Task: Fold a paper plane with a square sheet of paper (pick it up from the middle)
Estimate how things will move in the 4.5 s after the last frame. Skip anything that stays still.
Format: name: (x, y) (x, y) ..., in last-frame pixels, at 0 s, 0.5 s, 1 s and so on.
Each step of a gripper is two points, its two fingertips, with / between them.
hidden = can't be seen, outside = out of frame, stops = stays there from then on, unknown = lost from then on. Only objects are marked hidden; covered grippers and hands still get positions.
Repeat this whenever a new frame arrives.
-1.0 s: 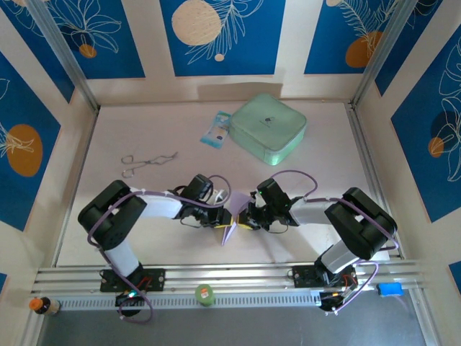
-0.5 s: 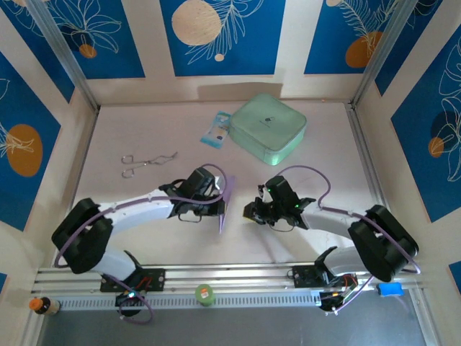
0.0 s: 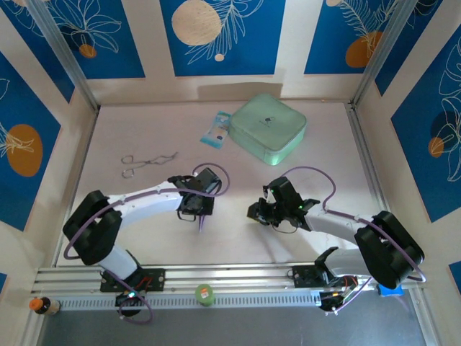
robot's left gripper: (203, 209)/(203, 209) (203, 211)/(204, 211) (203, 212)/(205, 213) (202, 213)/(206, 214) (202, 215)/(208, 216) (203, 215)/(214, 216) (205, 215)/(217, 215) (200, 202)/(213, 202) (147, 184)/(171, 181) (128, 171)/(153, 170)
robot's right gripper: (248, 214)/(250, 215) (248, 214)/(250, 215) (248, 215)/(250, 216) (248, 215)/(250, 216) (248, 215)/(250, 216) (249, 213)/(252, 214) (258, 208)/(261, 209) (276, 189)/(285, 193) (300, 172)/(314, 175) (297, 166)/(311, 167)

